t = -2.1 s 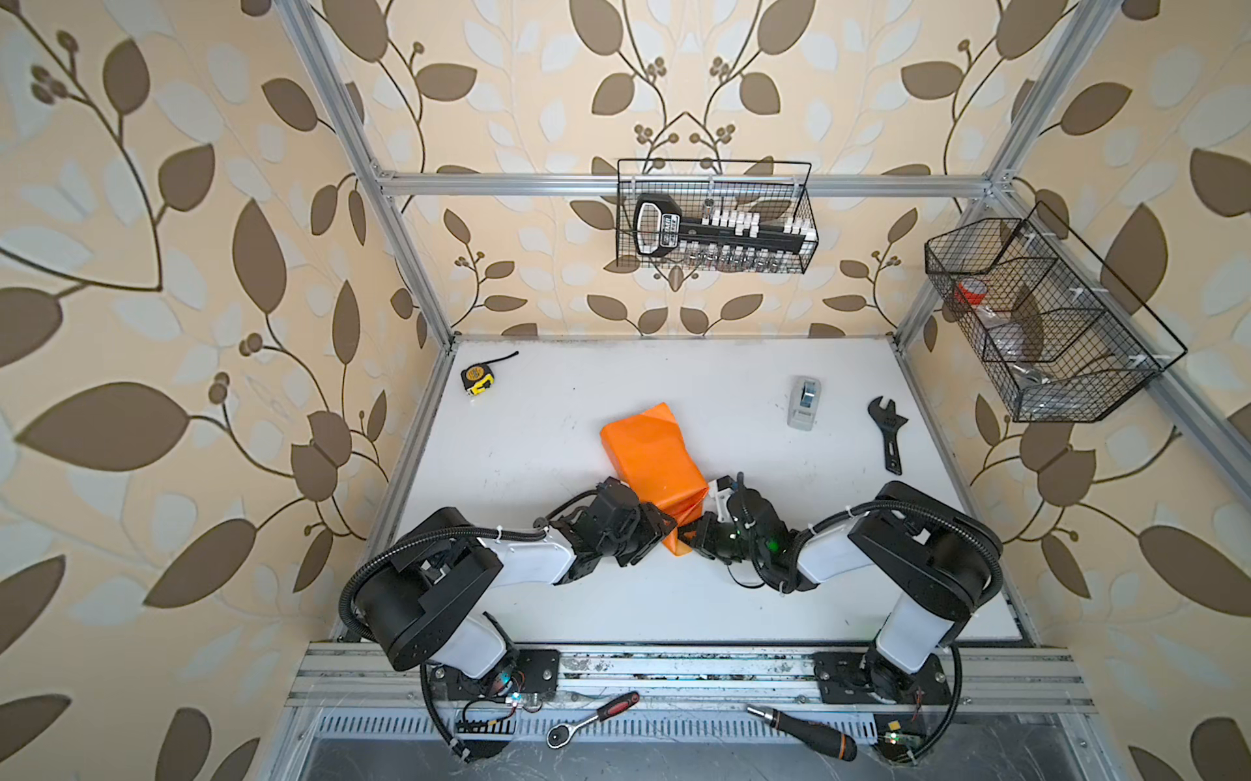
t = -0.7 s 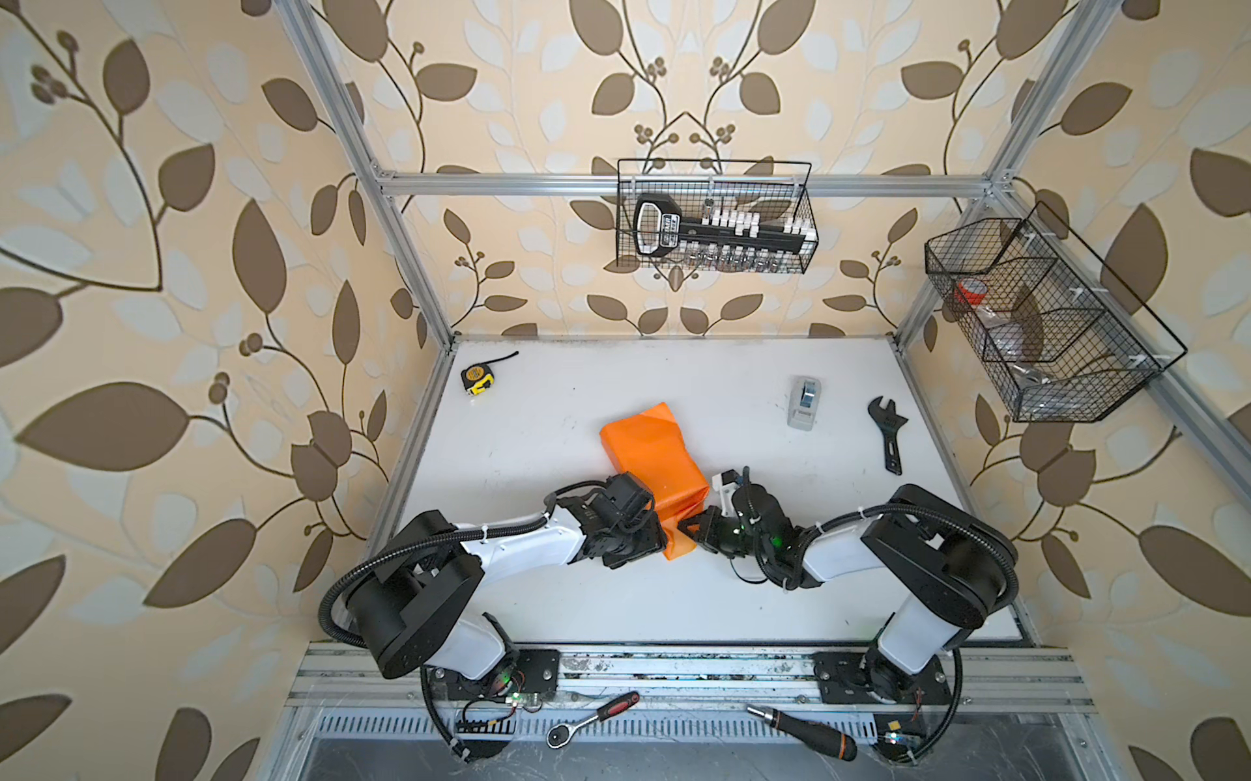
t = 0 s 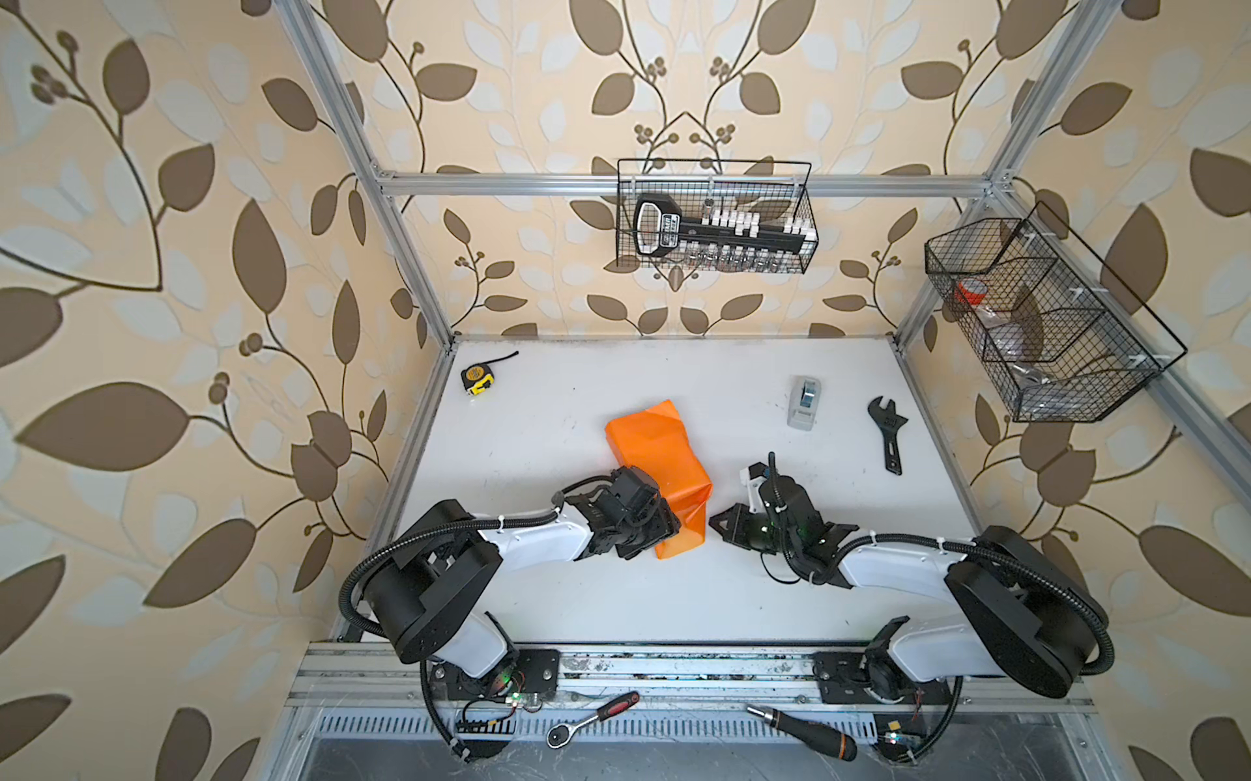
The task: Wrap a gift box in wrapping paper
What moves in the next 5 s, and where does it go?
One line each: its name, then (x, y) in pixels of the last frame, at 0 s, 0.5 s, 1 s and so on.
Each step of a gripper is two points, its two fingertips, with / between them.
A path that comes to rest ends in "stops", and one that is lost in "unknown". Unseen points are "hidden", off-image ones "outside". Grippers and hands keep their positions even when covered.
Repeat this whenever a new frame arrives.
gift box in orange wrapping paper: (661, 474) (661, 474) (661, 476) (664, 481) (674, 507) stops
robot's left gripper: (650, 540)/(679, 525) (618, 543)/(653, 531) (647, 431)/(681, 436) (665, 433)/(695, 446) (697, 463)/(722, 475) (662, 425)/(706, 436) (580, 562)/(623, 553) (605, 571)/(633, 559) (629, 583)/(651, 575) (635, 576)/(664, 568) (615, 566)/(645, 559)
robot's right gripper: (710, 522)/(713, 522) (711, 520)/(716, 522) (707, 514)/(713, 516) (720, 516)/(726, 518) (737, 527)/(743, 530) (735, 530)/(753, 534) (711, 523)/(735, 526) (704, 523)/(726, 526) (701, 522)/(716, 523) stops

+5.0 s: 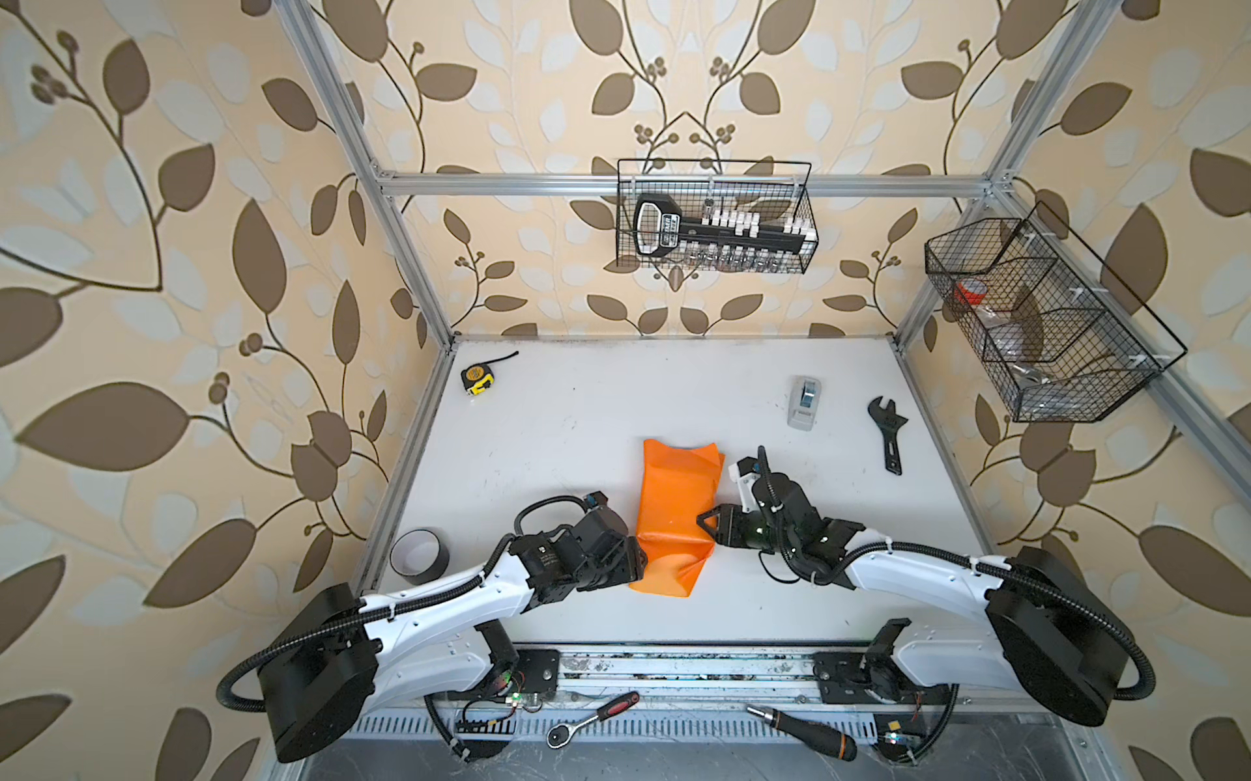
robot's left gripper: (615, 566)/(645, 559) (629, 567)/(650, 563) (637, 568)/(648, 566) (620, 574)/(646, 569) (594, 580)/(616, 576) (605, 571)/(631, 566) (615, 574)/(643, 570) (615, 573)/(639, 571) (586, 559)/(613, 552) (618, 561)/(642, 557) (626, 570)/(652, 566)
robot's right gripper: (699, 520)/(713, 522) (697, 519)/(711, 521) (696, 519)/(710, 520) (696, 519)/(710, 521) (698, 520)/(712, 522) (735, 555)/(746, 556) (717, 575)/(727, 576) (703, 568)/(713, 569) (703, 569)/(713, 569) (700, 566)/(709, 567) (693, 563)/(704, 565)

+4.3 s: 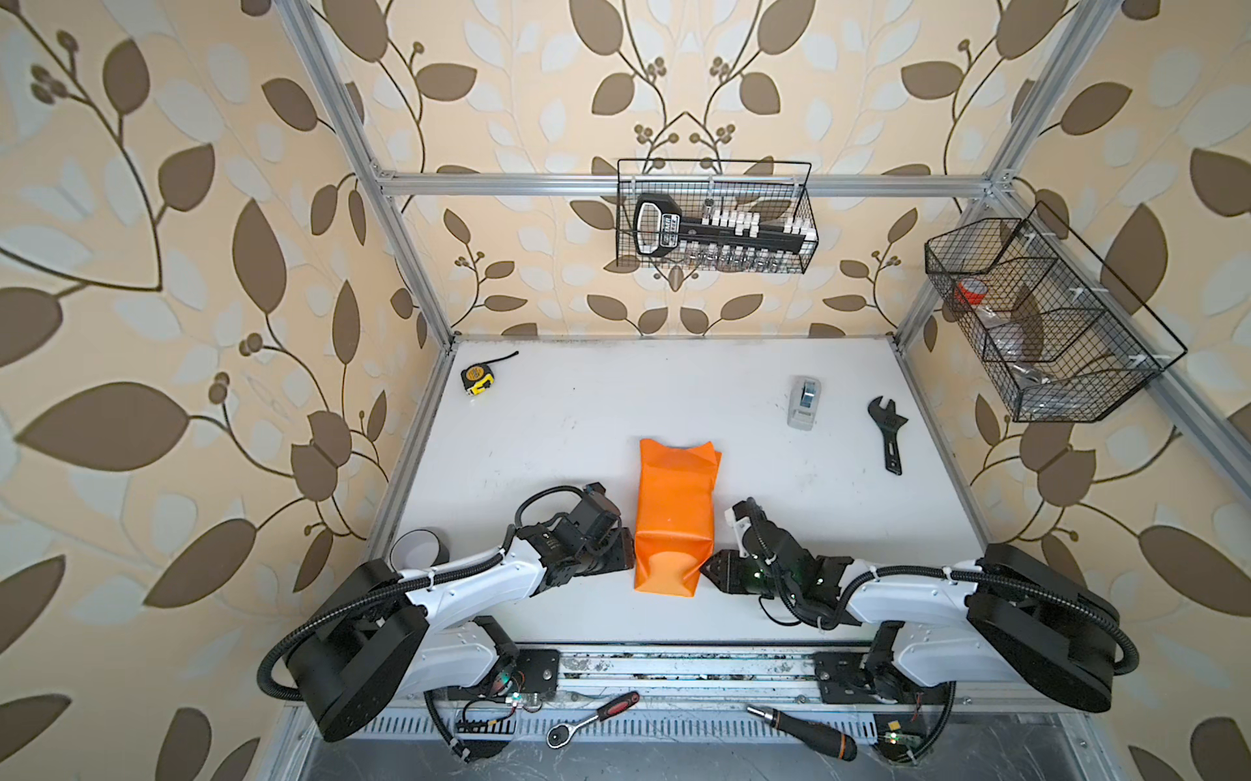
robot's left gripper: (611, 555)/(637, 550) (619, 567)/(644, 563) (636, 568)/(661, 563) (642, 566)/(668, 559) (623, 573)/(651, 565) (622, 577)/(646, 571) (636, 568)/(660, 562) (645, 557)/(668, 550) (650, 553)/(672, 546) stops
robot's right gripper: (701, 568)/(711, 568) (695, 564)/(705, 565) (687, 568)/(699, 570) (676, 575)/(689, 576) (684, 579)/(696, 579) (703, 540)/(726, 538) (697, 523)/(721, 522) (695, 522)/(716, 521) (700, 524)/(723, 520) (715, 524)/(742, 507) (682, 560)/(706, 521)

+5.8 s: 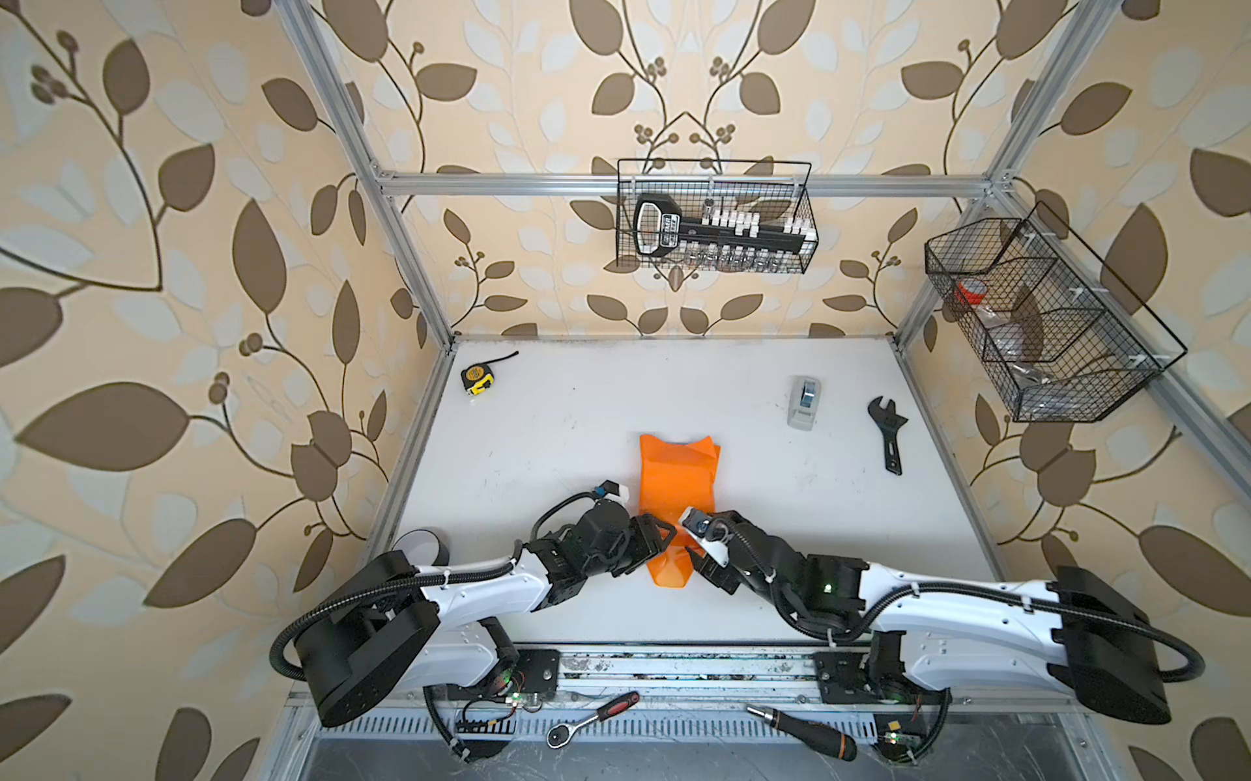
robot's left gripper: (654, 543)/(674, 530) (659, 541)/(678, 528) (660, 540)/(679, 527) (660, 540)/(679, 527) (664, 539)/(683, 527) (665, 539)/(684, 527) (666, 538)/(685, 525) (669, 538)/(687, 525) (670, 539)/(688, 526) (671, 539)/(691, 525) (676, 522)/(702, 508)
robot's right gripper: (688, 547)/(708, 517) (698, 569)/(714, 560) (691, 588)/(710, 581) (681, 579)/(698, 574) (683, 575)/(698, 572) (685, 572)/(696, 570) (682, 569)/(695, 567) (688, 571)/(699, 569) (693, 567)/(694, 567) (691, 556)/(691, 556) (689, 548)/(690, 548)

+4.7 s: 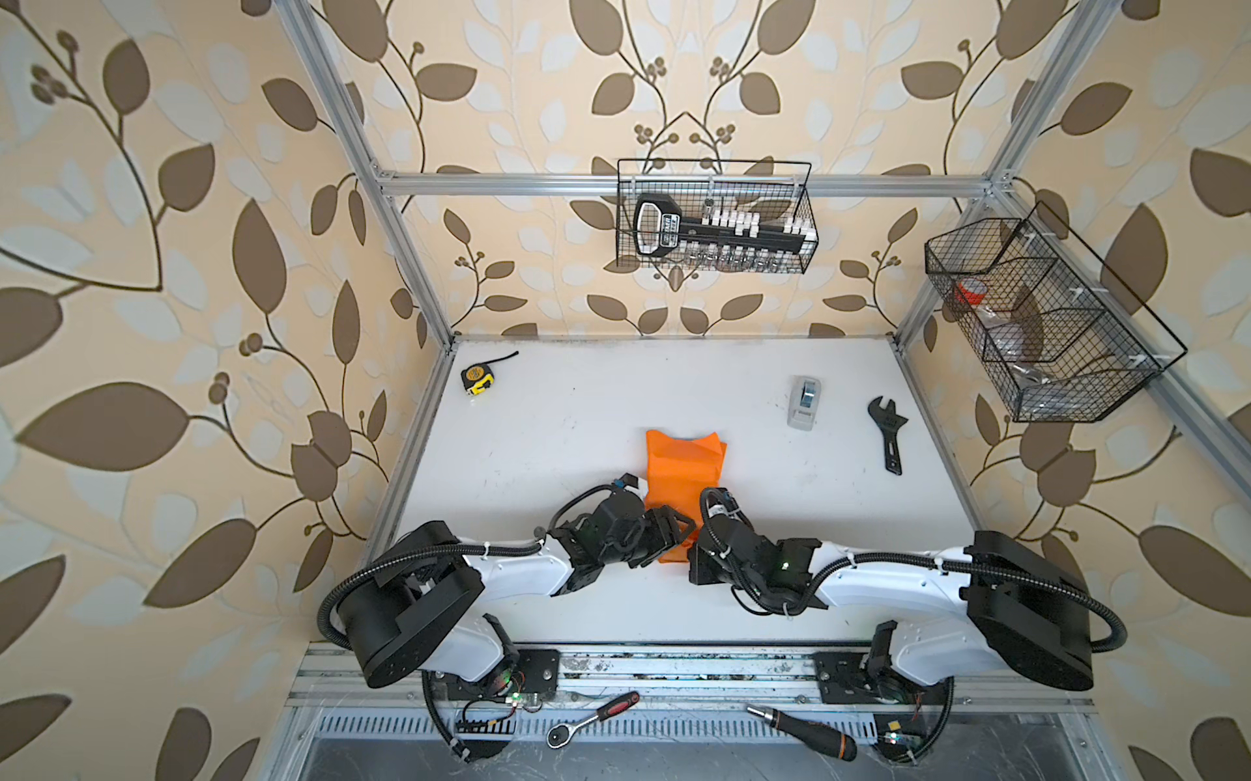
robot's left gripper: (672, 539)/(694, 524) (672, 515)/(700, 503) (613, 551)/(639, 547) (631, 572)/(657, 584) (632, 550)/(659, 569) (637, 550)/(662, 572) (641, 550)/(666, 577) (645, 543)/(671, 568) (651, 543)/(675, 568) (642, 533)/(672, 562) (656, 539)/(678, 568)

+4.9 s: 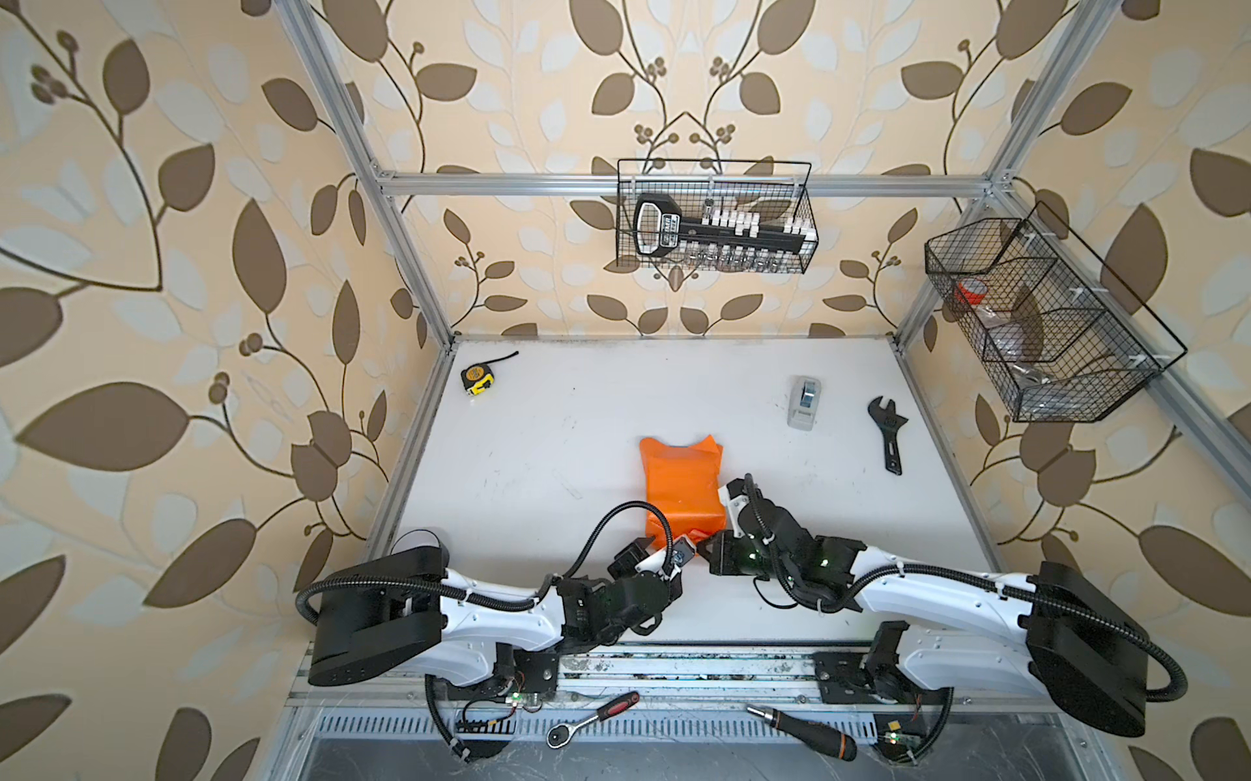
robot's left gripper: (654, 539)/(677, 569) (665, 547)/(679, 567) (678, 555)/(679, 557) (689, 549)/(690, 551) (672, 555)/(673, 557) (669, 556)/(671, 558) (669, 558)/(670, 559) (675, 576)/(676, 578) (678, 585)/(679, 587) (680, 582)/(681, 583) (679, 570)/(680, 572)
robot's right gripper: (697, 548)/(698, 548) (698, 550)/(698, 550) (696, 550)/(697, 550) (712, 543)/(712, 543) (725, 535)/(745, 537) (715, 540)/(735, 539) (722, 534)/(745, 530) (730, 564)/(755, 560) (711, 560)/(736, 555) (694, 556)/(719, 553) (692, 555)/(717, 552)

